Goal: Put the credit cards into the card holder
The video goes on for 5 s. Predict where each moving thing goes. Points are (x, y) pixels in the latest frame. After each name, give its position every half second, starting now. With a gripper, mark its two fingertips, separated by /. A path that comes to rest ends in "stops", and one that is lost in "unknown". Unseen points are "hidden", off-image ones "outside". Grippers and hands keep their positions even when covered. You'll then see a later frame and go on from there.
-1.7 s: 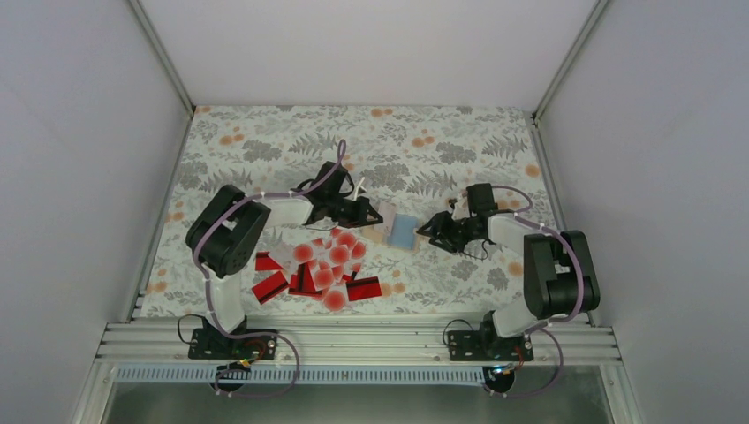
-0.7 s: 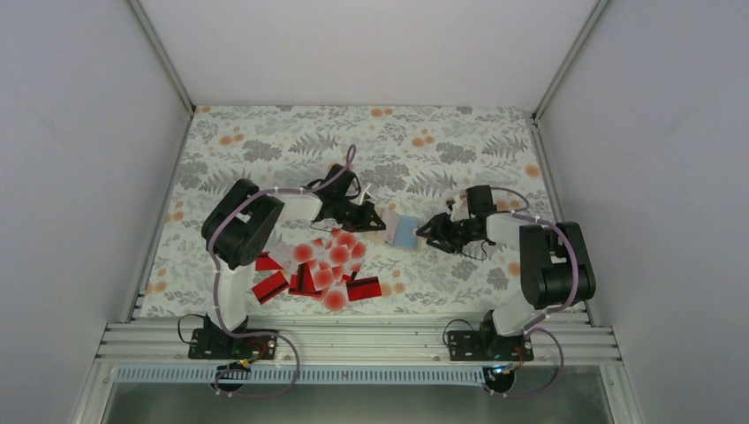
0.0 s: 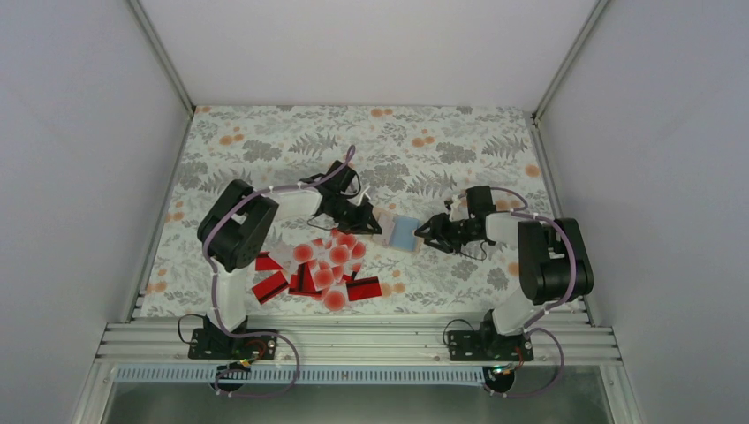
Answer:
pale pink card: (384, 231) (385, 232) (381, 235) (378, 241) (377, 245) (378, 248) (378, 247) (379, 244) (380, 239) stops
robot's left gripper: (381, 232)/(381, 232) (382, 235)/(382, 234) (372, 232)/(372, 232) (373, 244)/(373, 244) (372, 247)/(372, 247) (373, 248)/(373, 248) (373, 251)/(373, 251) (375, 246)/(375, 246) (373, 240)/(374, 240) stops

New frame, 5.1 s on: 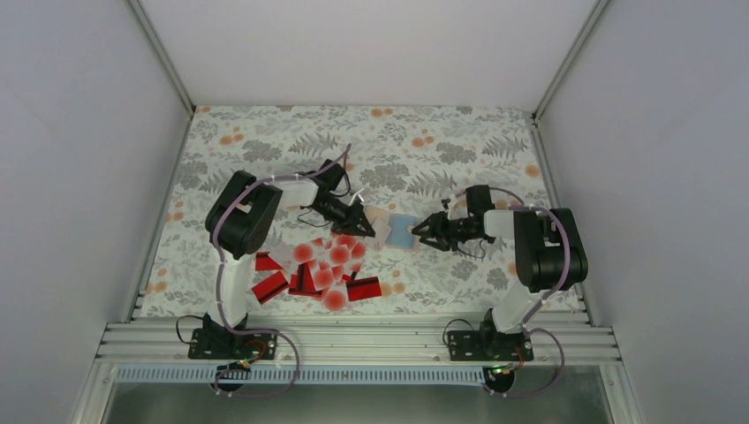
pale pink card: (380, 234) (380, 233) (380, 233) (382, 233) (384, 232) (387, 230) (389, 230) (392, 229) (394, 228) stops
robot's left gripper: (374, 235)/(374, 235) (375, 233)/(375, 233) (375, 235)/(375, 234) (376, 237)/(376, 236) (379, 232)/(379, 232) (383, 231)/(384, 231) (385, 229)/(385, 228) (387, 230)/(387, 230) (390, 229)/(390, 229) (391, 228)/(392, 228) (396, 228)/(397, 228)

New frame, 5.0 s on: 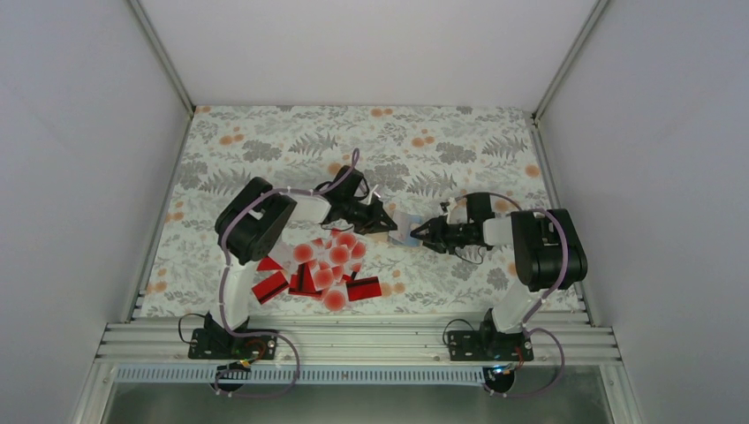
tan and blue card holder: (394, 228) (396, 228) (398, 228) (398, 228) (396, 228) (386, 224) (378, 219) stops
pale pink card: (399, 227) (400, 227) (405, 227) (404, 229) (398, 227) (388, 223) (382, 219) (383, 223) stops
robot's left gripper: (396, 228)/(397, 228) (396, 229)/(396, 229) (401, 228)/(402, 228) (398, 232)/(404, 230) (392, 226)/(407, 225) (382, 219)/(406, 222) (373, 214)/(401, 226) (374, 214)/(399, 234) (378, 214)/(402, 236) (365, 209)/(393, 220) (374, 205)/(393, 211)
robot's right gripper: (412, 236)/(417, 242) (413, 241)/(415, 244) (412, 240)/(415, 244) (413, 235)/(422, 242) (427, 236)/(437, 241) (421, 232)/(428, 237) (417, 226)/(423, 232) (415, 224)/(420, 229) (410, 217)/(415, 222) stops

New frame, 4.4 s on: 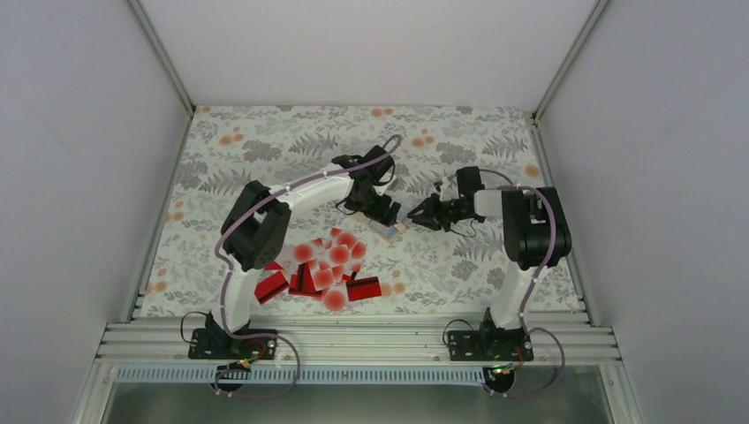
pale pink card: (384, 226) (383, 226) (383, 227) (383, 227) (381, 227) (381, 225) (381, 223) (380, 221) (380, 217) (379, 214) (378, 211)
robot's left gripper: (366, 210)/(394, 223) (373, 204)/(392, 211) (379, 206)/(395, 212) (386, 212)/(401, 218) (372, 215)/(393, 218) (363, 213)/(382, 214) (362, 220)/(378, 222) (363, 221)/(379, 223) (367, 220)/(381, 222) (360, 216)/(369, 217) (362, 218)/(368, 218)
robot's right gripper: (409, 217)/(413, 221) (408, 217)/(413, 221) (408, 217)/(412, 221) (407, 217)/(411, 221) (404, 210)/(407, 214) (405, 208)/(412, 214) (384, 233)/(392, 240) (383, 232)/(391, 238) (392, 220)/(400, 226) (390, 218)/(397, 224) (387, 215)/(394, 220)

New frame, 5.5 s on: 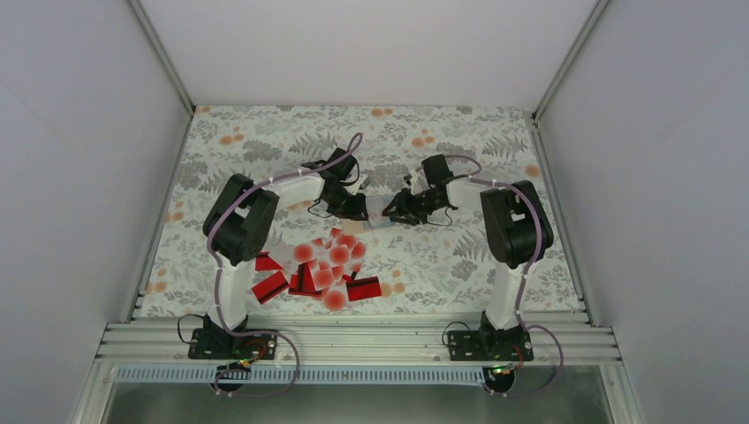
robot's left gripper: (362, 218)/(368, 219) (364, 217)/(369, 218) (364, 217)/(369, 218) (363, 216)/(368, 217) (337, 207)/(343, 207) (317, 217)/(323, 217) (297, 229)/(316, 229) (322, 248)/(347, 260) (325, 246)/(348, 264) (323, 247)/(344, 266) (330, 252)/(343, 263)
robot's right gripper: (383, 214)/(390, 218) (378, 214)/(386, 218) (377, 210)/(386, 213) (368, 209)/(377, 211) (359, 208)/(368, 211) (344, 214)/(353, 216) (349, 215)/(361, 216) (359, 240)/(381, 240) (393, 234)/(416, 237) stops

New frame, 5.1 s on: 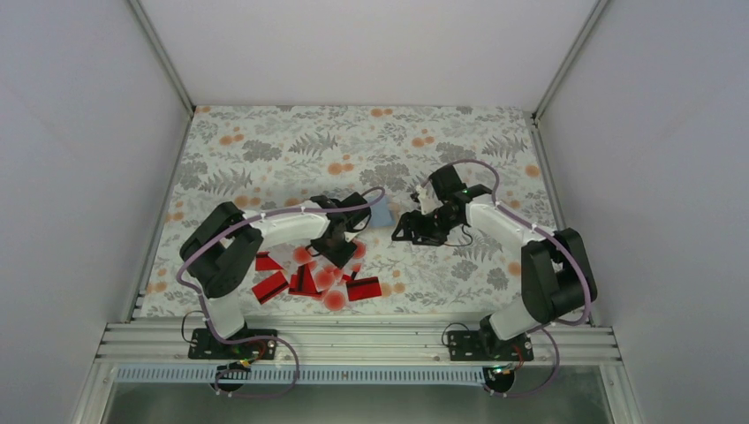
robot's left gripper: (330, 252)/(344, 263) (326, 247)/(349, 265) (330, 247)/(344, 259) (328, 253)/(349, 264) (328, 261)/(347, 271) (330, 261)/(347, 270) (343, 244)/(361, 252) (362, 226)/(379, 236) (368, 220)/(384, 231) stops
robot's right gripper: (393, 237)/(413, 241) (392, 237)/(411, 242) (391, 237)/(411, 241) (389, 236)/(409, 241) (389, 237)/(409, 241) (392, 236)/(411, 240) (394, 219)/(411, 224) (385, 212)/(395, 220) (381, 223)/(388, 230) (375, 227)/(378, 231) (374, 228)/(375, 228)

